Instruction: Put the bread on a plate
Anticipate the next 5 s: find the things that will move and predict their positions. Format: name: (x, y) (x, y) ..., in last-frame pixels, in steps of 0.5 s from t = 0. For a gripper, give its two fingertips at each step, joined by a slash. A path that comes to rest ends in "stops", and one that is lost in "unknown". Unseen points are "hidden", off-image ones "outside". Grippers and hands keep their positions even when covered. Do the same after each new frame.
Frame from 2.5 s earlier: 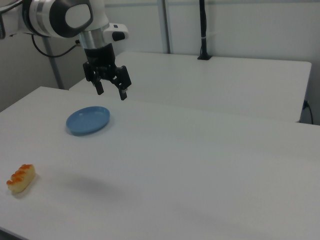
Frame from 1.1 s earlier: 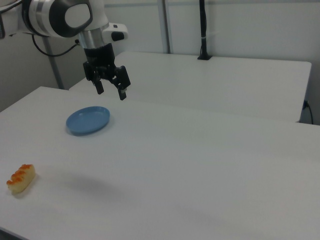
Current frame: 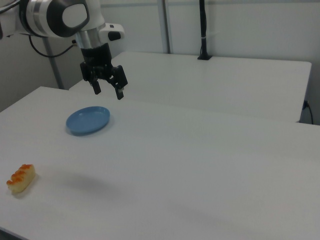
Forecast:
bread: (22, 179) (22, 179) (22, 179) (22, 179) (22, 179) (22, 178) (22, 177) (23, 177) (42, 153) (64, 127) (77, 116)
gripper: (120, 98)/(99, 94) (100, 109)/(78, 105) (61, 126)/(37, 123) (39, 142)/(17, 139) (22, 161)/outside (21, 175)/(0, 172) (30, 177)/(10, 177) (23, 183)/(10, 183) (36, 162)/(28, 161) (72, 125)/(63, 123) (89, 120)/(80, 118)

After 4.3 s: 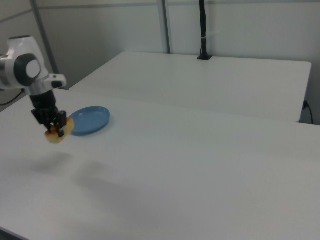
bread: (59, 130) (72, 119) (85, 108) (87, 110) (86, 114) (86, 118) stops
gripper: (61, 135)/(53, 133) (86, 120)/(77, 118) (91, 112)/(83, 110) (90, 112)/(83, 111) (89, 119)/(82, 117) (88, 119)/(78, 116) (88, 118)/(73, 115) (86, 100)/(71, 97) (93, 76)/(77, 73) (109, 80)/(89, 74) (129, 93)/(109, 87)

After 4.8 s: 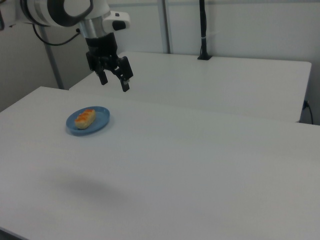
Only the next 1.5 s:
gripper: (126, 90)/(106, 85) (133, 94)/(113, 89) (136, 93)/(114, 88) (132, 88)/(111, 84)

